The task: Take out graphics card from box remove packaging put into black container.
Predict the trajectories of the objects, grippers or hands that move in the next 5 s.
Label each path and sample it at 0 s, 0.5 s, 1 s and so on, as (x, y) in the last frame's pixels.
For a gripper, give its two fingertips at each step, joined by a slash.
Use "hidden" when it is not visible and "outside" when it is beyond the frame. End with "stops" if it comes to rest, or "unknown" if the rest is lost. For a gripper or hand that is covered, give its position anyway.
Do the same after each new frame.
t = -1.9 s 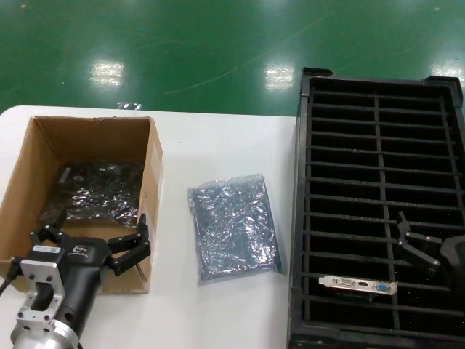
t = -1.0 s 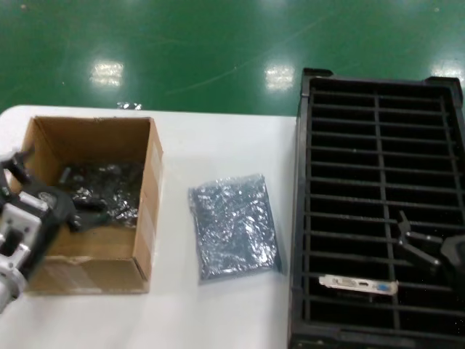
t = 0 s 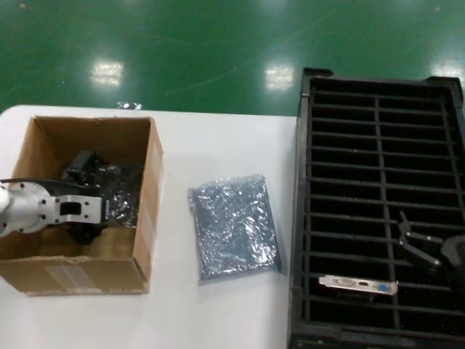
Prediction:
graphics card: (98, 190) (98, 190) (98, 190) (98, 190) (97, 185) (94, 177) (85, 152) (70, 122) (71, 125) (106, 158) (134, 185)
translucent antistatic bag: (94, 193) (94, 193) (94, 193) (95, 192) (94, 186) (92, 177) (84, 151) (72, 121) (79, 127) (111, 161) (137, 188)
robot's left gripper: (105, 164)/(103, 224) (107, 166)/(102, 224) (102, 167)/(98, 215) (103, 175)/(101, 203) (100, 180)/(99, 192) (100, 179)/(100, 182) (91, 147)/(91, 150) (65, 109)/(66, 113) (72, 120)/(72, 124) (128, 172)/(128, 176) (129, 172)/(129, 176)
robot's right gripper: (396, 217)/outside (396, 217)/outside (396, 217)/outside (396, 217)/outside (396, 217)/outside (396, 217)/outside (396, 217)/outside (396, 217)/outside (396, 217)/outside (396, 217)/outside (388, 210)/outside

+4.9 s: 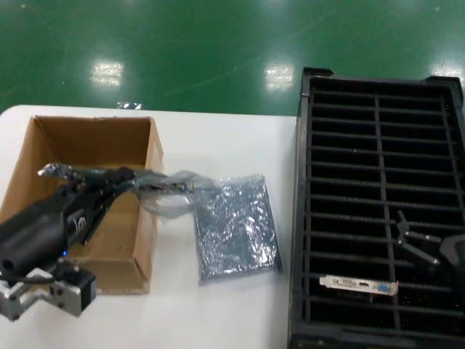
robot's right gripper: (393, 214)/outside (338, 205)/(410, 179) (282, 247)/(334, 204) (241, 231)/(270, 202) (194, 222)/(203, 210) (180, 207)/(183, 203) (171, 195)/(173, 191) (165, 196)/(168, 191) (162, 197)/(172, 180) (153, 194)/(162, 180) (162, 190)/(166, 182)

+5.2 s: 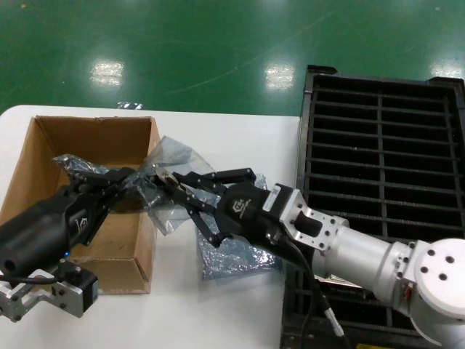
graphics card: (138, 191) (145, 196) (140, 202) (146, 198) (158, 198) (196, 176) (234, 153) (340, 170) (359, 190) (346, 205) (330, 236)
translucent antistatic bag: (141, 184) (142, 189) (131, 198) (136, 192) (138, 196) (145, 196) (153, 196) (153, 201) stops
robot's right gripper: (167, 192)/(172, 184) (161, 202)/(165, 193) (133, 213)/(137, 203) (146, 203)/(150, 193) (155, 200)/(160, 190) (157, 188)/(162, 177) (233, 151)/(241, 140) (353, 167)/(360, 156) (358, 195)/(364, 185) (347, 200)/(353, 190) (315, 247)/(317, 236)

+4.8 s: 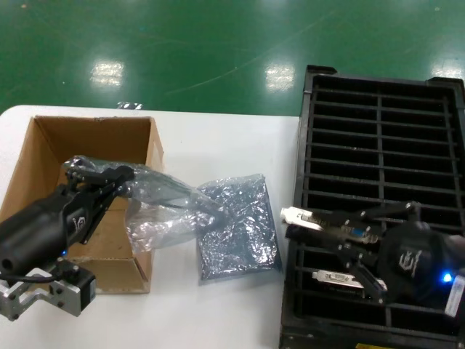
graphics card: (326, 233) (336, 239) (355, 245) (361, 244) (365, 246) (363, 253) (363, 257) (361, 257) (359, 254) (358, 253) (357, 250)
robot's right gripper: (316, 237)/(319, 226) (329, 245)/(329, 235) (349, 249)/(349, 240) (357, 246)/(357, 236) (361, 247)/(362, 237) (358, 259)/(359, 249) (357, 263)/(357, 253) (355, 265)/(356, 254) (355, 259)/(355, 248) stops

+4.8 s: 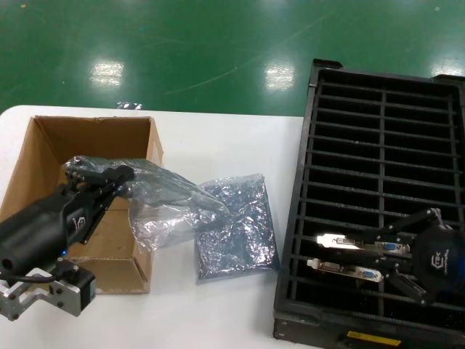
graphics card: (357, 252) (357, 245) (357, 238) (353, 240) (351, 244) (349, 248) (347, 251) stops
translucent antistatic bag: (154, 201) (154, 201) (154, 201) (154, 201) (154, 201) (161, 203) (197, 213) (233, 222) (228, 222) (219, 212) (220, 227)
robot's left gripper: (129, 172)/(129, 176) (129, 172)/(129, 176) (129, 172)/(129, 176) (129, 172)/(129, 176) (129, 172)/(129, 176) (129, 172)/(129, 176) (134, 175)/(134, 179) (194, 228)/(196, 232) (204, 240)/(208, 243) (194, 219)/(204, 228) (126, 168)/(148, 197)
robot's right gripper: (352, 257)/(352, 247) (355, 248)/(356, 238) (350, 238)/(351, 228) (348, 241)/(348, 231) (345, 246)/(346, 237) (345, 248)/(347, 233) (350, 260)/(354, 218) (354, 274)/(361, 206) (360, 284)/(368, 198) stops

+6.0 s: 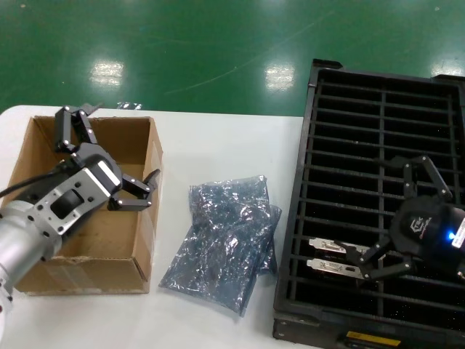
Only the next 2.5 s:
robot's left gripper: (103, 108)/(156, 171) (108, 124)/(172, 178) (97, 147)/(170, 186) (77, 183)/(154, 203) (64, 211)/(141, 219) (64, 211)/(141, 219)
robot's right gripper: (336, 248)/(372, 169) (337, 223)/(392, 159) (353, 210)/(423, 166) (382, 213)/(460, 191) (402, 222)/outside (402, 222)/outside

